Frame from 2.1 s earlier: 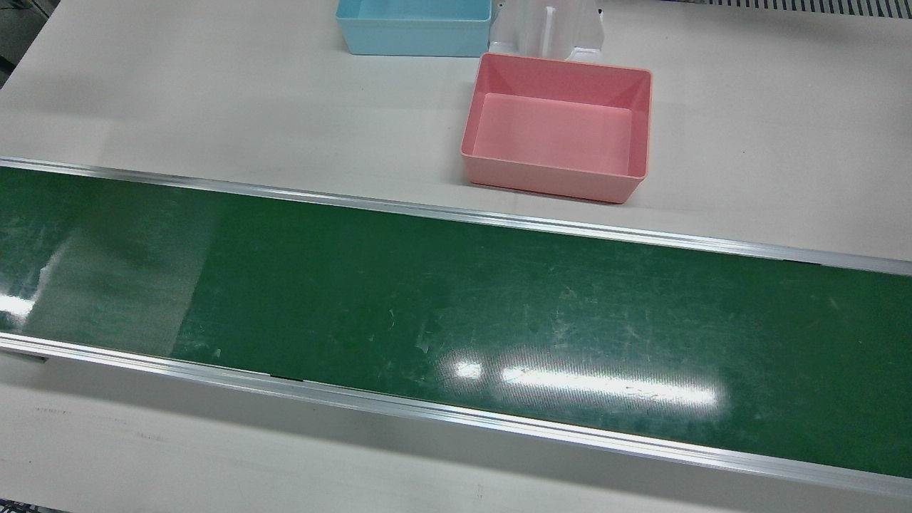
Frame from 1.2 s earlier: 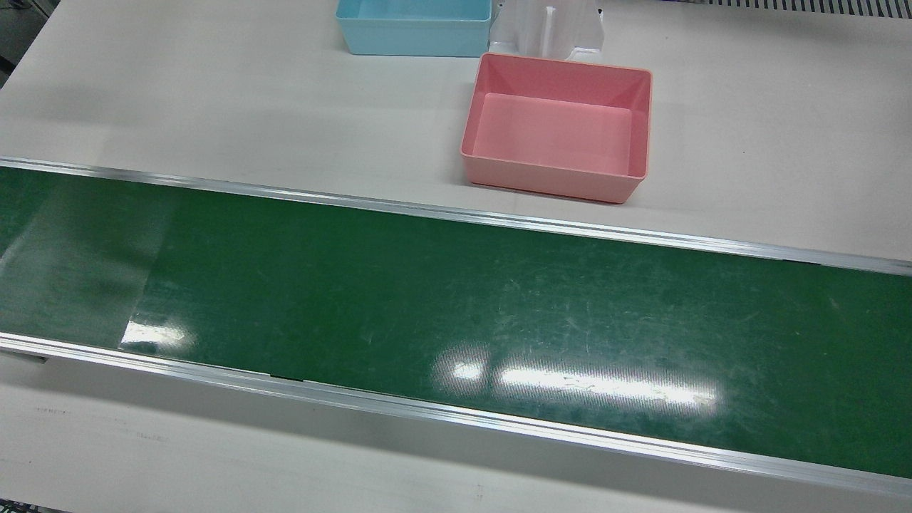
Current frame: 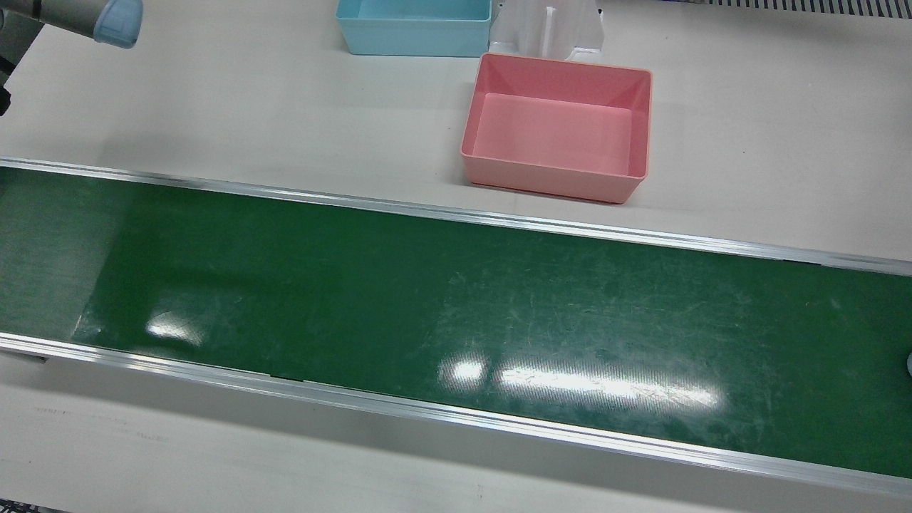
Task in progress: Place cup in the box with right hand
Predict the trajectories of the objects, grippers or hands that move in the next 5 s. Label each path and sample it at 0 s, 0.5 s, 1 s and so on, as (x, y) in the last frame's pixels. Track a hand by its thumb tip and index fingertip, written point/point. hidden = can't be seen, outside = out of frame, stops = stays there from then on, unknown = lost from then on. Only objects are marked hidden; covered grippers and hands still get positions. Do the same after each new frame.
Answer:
blue plastic cup: (911, 351) (902, 347) (891, 343) (863, 338) (835, 334) (805, 329) (770, 324) (735, 319) (702, 314) (674, 311) (647, 307)
robot hand: outside outside (189, 286)/(191, 349) (249, 264)/(229, 346) (309, 242)/(268, 343) (354, 221)/(297, 339) (355, 204)/(300, 332) (355, 188)/(304, 326) (357, 175)/(307, 322) (360, 182)/(310, 330) (363, 188)/(313, 338)

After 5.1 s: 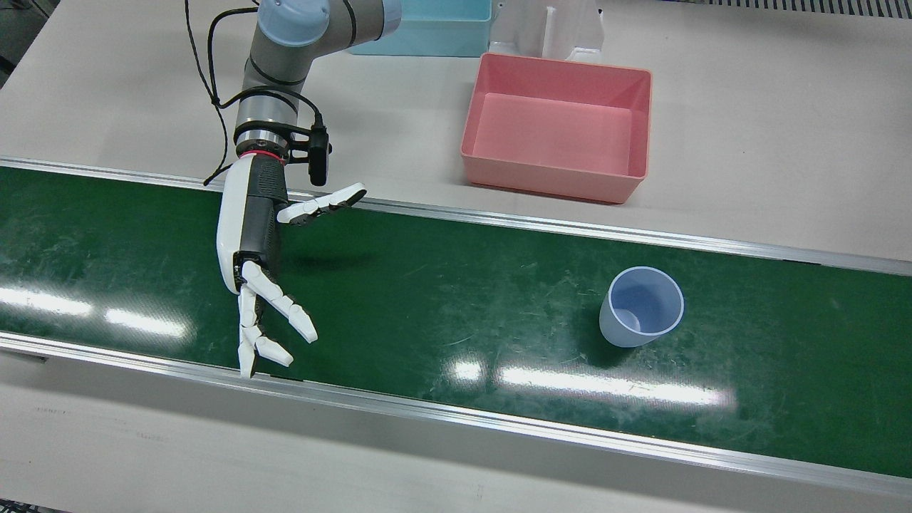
blue plastic cup: (641, 306) (611, 302) (580, 297) (541, 292) (503, 287) (464, 282) (438, 279) (415, 276) (397, 274) (373, 274) (364, 260)
robot hand: (363, 190)/(314, 339) (363, 196)/(313, 345) (363, 201)/(313, 351) (371, 203)/(323, 353) (379, 205)/(333, 354) (388, 207)/(344, 356) (395, 208)/(348, 355) (400, 208)/(353, 353) (403, 209)/(360, 349) (403, 233)/(366, 343) (411, 243)/(384, 322)

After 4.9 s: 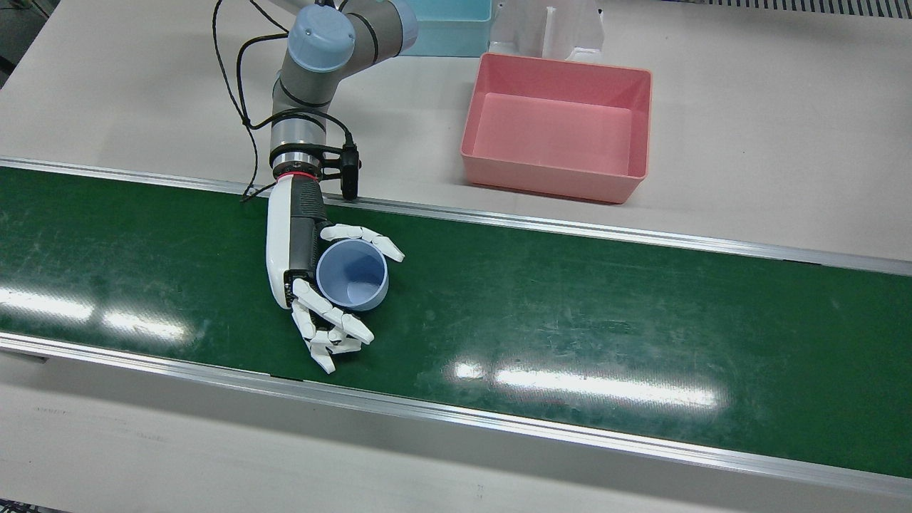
blue plastic cup: (353, 275) (391, 221) (428, 168) (462, 124) (493, 95) (524, 66) (552, 55) (571, 84) (591, 113) (608, 135) (616, 134)
robot hand: (402, 258)/(370, 339) (436, 204)/(420, 277) (471, 151)/(470, 215) (500, 105)/(513, 165) (521, 71)/(545, 134) (541, 36)/(576, 104) (547, 22)/(589, 87) (519, 53)/(559, 101) (491, 84)/(529, 116) (418, 103)/(434, 144) (204, 78)/(131, 217)

